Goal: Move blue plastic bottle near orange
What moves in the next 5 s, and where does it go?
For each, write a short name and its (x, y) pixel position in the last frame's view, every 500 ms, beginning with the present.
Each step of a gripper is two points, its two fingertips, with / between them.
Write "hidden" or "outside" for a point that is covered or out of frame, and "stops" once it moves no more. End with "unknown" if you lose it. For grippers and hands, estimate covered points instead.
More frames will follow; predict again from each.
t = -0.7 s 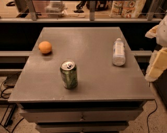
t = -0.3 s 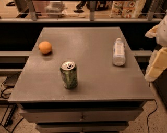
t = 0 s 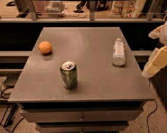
blue-labelled plastic bottle: (119, 53) (119, 53) (119, 53) (119, 53) (119, 53) (118, 52) (115, 51) (112, 49) (105, 43) (97, 38) (90, 39)
robot gripper with yellow fingers: (145, 76)/(144, 70) (132, 69)/(132, 64) (126, 66)/(126, 62) (120, 63)/(120, 59) (114, 60)/(115, 56) (111, 59)/(113, 54) (110, 58)/(112, 52) (110, 57)/(112, 51) (107, 50)/(108, 44) (101, 44)/(103, 39) (94, 46)/(96, 40)

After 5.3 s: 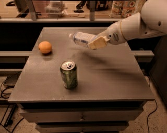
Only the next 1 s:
blue-labelled plastic bottle: (85, 40) (75, 46) (66, 51)
robot gripper with yellow fingers: (89, 46)/(91, 41) (80, 51)/(82, 45) (71, 55)/(74, 49)

